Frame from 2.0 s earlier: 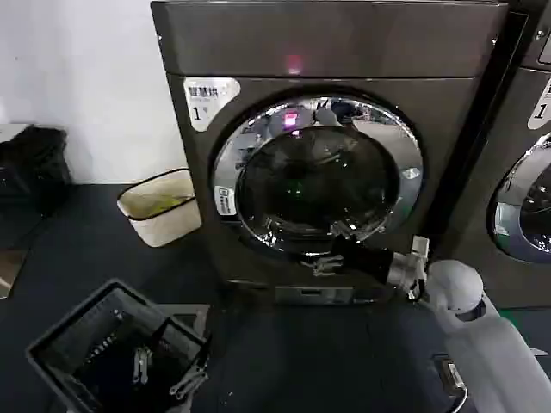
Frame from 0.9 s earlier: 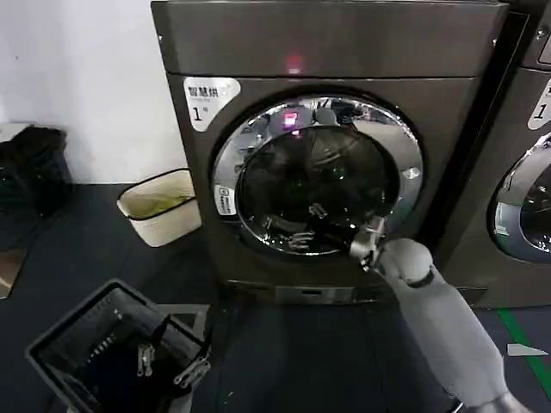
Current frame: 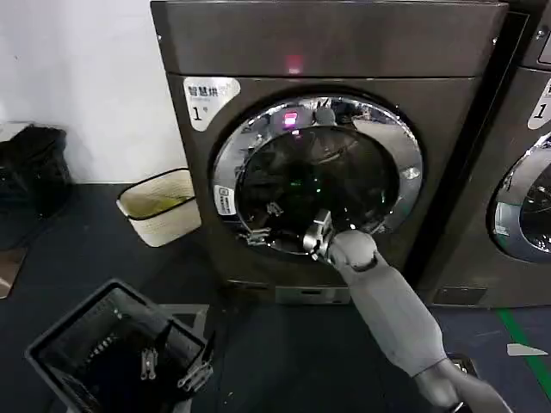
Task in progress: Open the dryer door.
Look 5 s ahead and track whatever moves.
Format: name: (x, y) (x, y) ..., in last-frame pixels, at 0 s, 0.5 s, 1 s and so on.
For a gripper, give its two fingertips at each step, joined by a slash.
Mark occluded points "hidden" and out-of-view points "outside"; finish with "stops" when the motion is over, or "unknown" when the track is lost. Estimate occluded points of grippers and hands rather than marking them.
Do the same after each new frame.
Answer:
round chrome-rimmed dryer door: (318, 176) (318, 176) (318, 176) (316, 177) (312, 179) (309, 184) (310, 192) (314, 201) (319, 213) (326, 225) (334, 234)
robot's left gripper: (174, 319)/(213, 326) (173, 320)/(212, 327) (174, 320)/(213, 326) (171, 315)/(211, 321) (168, 312)/(208, 318) (156, 310)/(196, 314) (129, 302)/(170, 304) (118, 287)/(158, 289) (126, 267)/(160, 273) (137, 250)/(164, 259) (171, 240)/(194, 254)
robot's right gripper: (230, 214)/(247, 194) (224, 213)/(241, 194) (217, 215)/(233, 195) (210, 219)/(225, 197) (207, 228)/(222, 204) (208, 246)/(219, 218) (215, 262)/(223, 231) (228, 285)/(231, 250) (249, 320)/(245, 278) (268, 346)/(258, 298) (290, 361)/(277, 307)

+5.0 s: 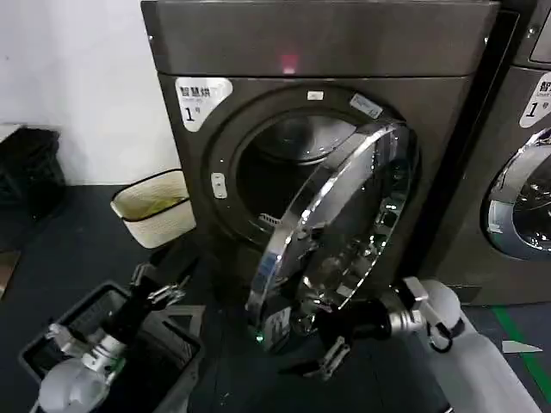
round chrome-rimmed dryer door: (334, 234) (350, 244) (354, 246) (354, 246) (354, 246) (364, 252) (393, 265) (421, 272) (448, 276) (472, 275) (489, 271)
robot's left gripper: (171, 240)/(194, 254) (200, 237)/(220, 253) (217, 238)/(237, 257) (236, 247)/(254, 270) (263, 262)/(280, 289) (285, 279)/(300, 310) (314, 297)/(329, 334) (347, 302)/(361, 341) (378, 307)/(394, 347) (400, 310)/(418, 350) (431, 308)/(452, 347)
robot's right gripper: (290, 361)/(277, 307) (318, 380)/(305, 319) (331, 370)/(323, 315) (366, 343)/(363, 297) (432, 304)/(440, 270) (520, 272)/(544, 249) outside outside stops

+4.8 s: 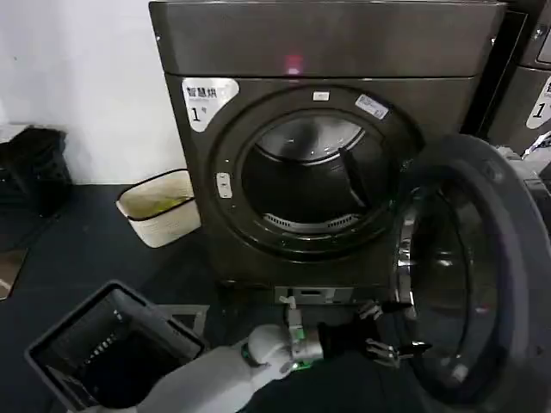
round chrome-rimmed dryer door: (486, 274) (495, 268) (505, 263) (508, 257) (510, 250) stops
robot's left gripper: (418, 310)/(437, 350) (449, 303)/(473, 340) (464, 286)/(493, 320) (474, 270)/(507, 302) (474, 258)/(507, 288) (470, 252)/(503, 282) (446, 243)/(479, 275) (372, 236)/(400, 263) (290, 243)/(313, 268) (215, 255)/(234, 280) (161, 284)/(175, 312)

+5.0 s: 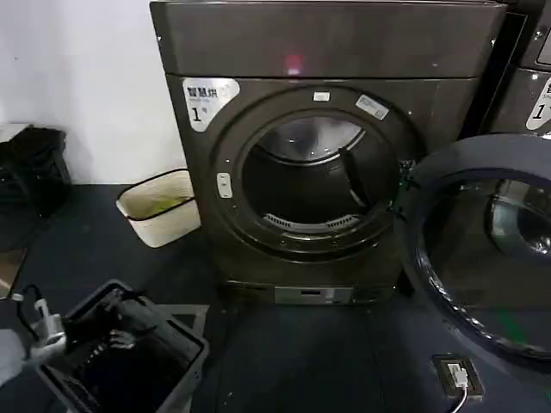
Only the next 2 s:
robot's left gripper: (161, 284)/(175, 312) (114, 315)/(121, 348) (92, 320)/(96, 354) (86, 318)/(89, 353) (81, 317)/(81, 353)

